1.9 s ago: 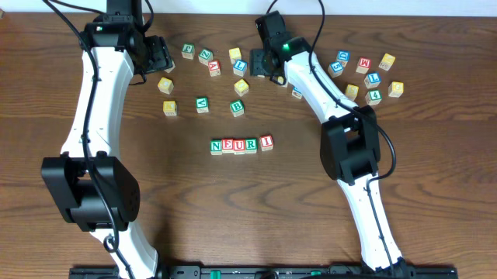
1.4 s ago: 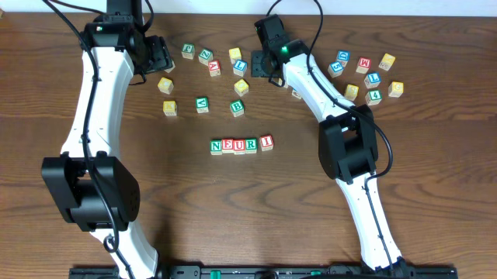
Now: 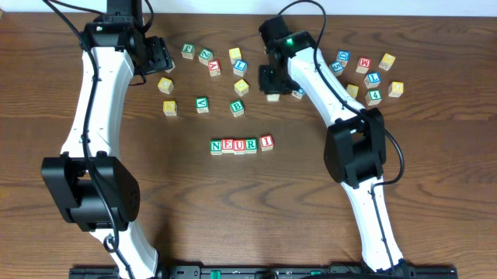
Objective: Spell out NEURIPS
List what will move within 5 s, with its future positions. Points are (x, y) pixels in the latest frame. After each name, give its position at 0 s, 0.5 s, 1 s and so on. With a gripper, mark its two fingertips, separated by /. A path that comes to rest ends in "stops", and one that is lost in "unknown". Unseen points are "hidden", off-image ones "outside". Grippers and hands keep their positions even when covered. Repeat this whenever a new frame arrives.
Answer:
blue P block: (273, 94) (288, 124) (289, 139) (284, 138) (286, 137) (286, 136) (287, 136) (286, 135) (280, 126) (276, 118) (275, 117)
robot's right gripper: (270, 94)/(277, 94) (285, 126)/(292, 126) (284, 142)/(293, 140) (277, 144)/(294, 141) (280, 137)/(292, 135) (272, 119)/(280, 116) (275, 122)/(292, 116) (279, 138)/(291, 134) (275, 127)/(282, 123) (269, 118)/(278, 111) (265, 109)/(280, 100)

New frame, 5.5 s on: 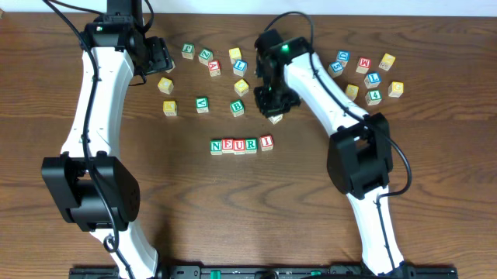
blue P block: (275, 116) hidden hidden hidden (280, 110) (280, 110) (280, 110) (282, 110) (287, 111) (290, 110) (293, 110)
robot's right gripper: (267, 117)/(270, 116) (269, 130)/(271, 130) (284, 120)/(284, 120) (278, 110)/(278, 110) (287, 97)/(287, 97) (278, 99)/(278, 99) (280, 103)/(280, 103) (282, 105)/(282, 105) (299, 108)/(299, 108) (301, 114)/(301, 114) (302, 102)/(309, 101)

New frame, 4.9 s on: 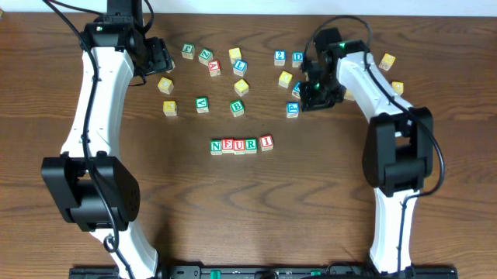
blue P block: (293, 110) (293, 110) (293, 114) (284, 126) (282, 129) (283, 129) (283, 129) (284, 133) (285, 137) stops
robot's right gripper: (303, 108)/(311, 107) (294, 92)/(294, 92) (295, 104)/(295, 104) (289, 120)/(289, 120) (290, 127)/(290, 127) (292, 110)/(292, 110) (280, 112)/(280, 112) (282, 124)/(282, 124) (283, 128)/(283, 128) (297, 123)/(297, 123) (298, 136)/(298, 136)

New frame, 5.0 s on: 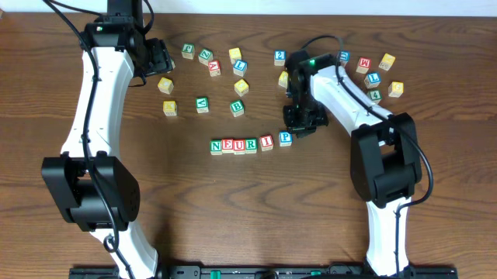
blue P block: (285, 138) (280, 139) (273, 143) (269, 144) stops
robot's right gripper: (298, 136)/(298, 136) (287, 138)/(287, 138) (277, 144)/(277, 144) (277, 146)/(280, 145) (293, 122)/(297, 122) (298, 73)/(308, 74) (309, 59)/(324, 60) (289, 54)/(308, 55) (271, 64)/(290, 64) (324, 71)/(349, 76) (341, 73)/(367, 79)

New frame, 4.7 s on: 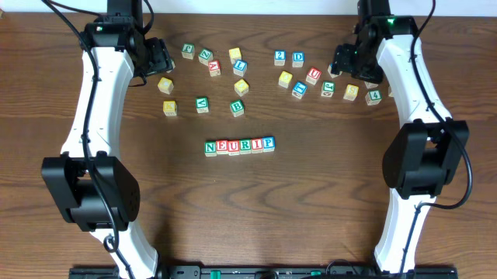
yellow S block: (351, 92) (351, 92) (351, 92) (351, 93) (350, 94) (351, 93) (351, 93) (351, 94) (343, 103) (322, 122) (290, 139)
robot's right gripper: (335, 70)/(361, 77) (344, 78)/(371, 85) (351, 81)/(378, 88) (348, 86)/(372, 92) (348, 82)/(367, 87) (345, 82)/(362, 87) (345, 79)/(362, 83) (345, 89)/(355, 92) (348, 101)/(354, 102) (313, 122)/(320, 122) (285, 138)/(291, 137)

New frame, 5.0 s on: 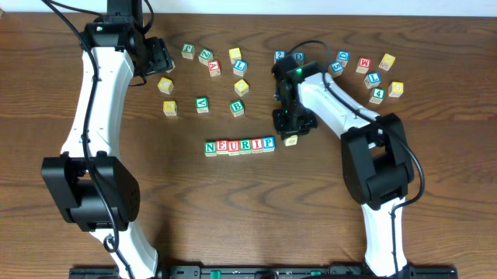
yellow S block: (290, 139) (290, 143) (289, 147) (288, 151) (286, 151) (283, 150) (281, 150) (281, 150) (281, 151) hidden hidden
robot's right gripper: (285, 138)/(291, 137) (281, 146)/(292, 145) (280, 146)/(293, 145) (300, 141)/(307, 141) (301, 160)/(304, 160) (291, 150)/(295, 150) (292, 151)/(295, 151) (293, 159)/(294, 159) (290, 151)/(293, 150) (287, 157)/(290, 157) (282, 159)/(285, 158)

